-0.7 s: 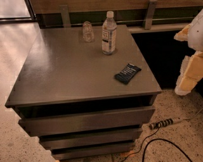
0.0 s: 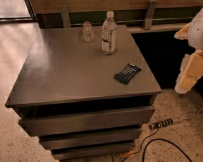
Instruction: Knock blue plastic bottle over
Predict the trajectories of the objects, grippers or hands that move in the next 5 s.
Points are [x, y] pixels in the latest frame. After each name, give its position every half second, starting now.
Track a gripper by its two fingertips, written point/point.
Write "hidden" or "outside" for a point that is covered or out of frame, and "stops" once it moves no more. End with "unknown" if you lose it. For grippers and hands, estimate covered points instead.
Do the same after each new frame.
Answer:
robot gripper with yellow fingers: [181, 91]/[175, 36] [175, 82]/[170, 30] [168, 73]/[165, 24] [162, 65]/[161, 18] [151, 57]/[155, 13] [138, 50]/[146, 10] [128, 47]/[139, 10] [121, 45]/[134, 12] [117, 45]/[131, 13] [112, 43]/[127, 15] [107, 40]/[123, 16]

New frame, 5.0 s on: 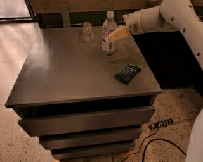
clear plastic bottle with white cap and label: [109, 34] [109, 34] [109, 34] [110, 33] [111, 29] [113, 27] [115, 31] [115, 37] [115, 43] [112, 50] [108, 54]
robot gripper with yellow fingers: [107, 40]/[123, 16] [106, 37]/[118, 19] [104, 34]/[112, 22] [103, 31]/[109, 23] [103, 28]/[109, 20] [104, 28]/[108, 19] [106, 35]/[108, 23] [107, 42]/[108, 28] [108, 48]/[107, 34] [111, 56]/[106, 32] [114, 58]/[106, 25]

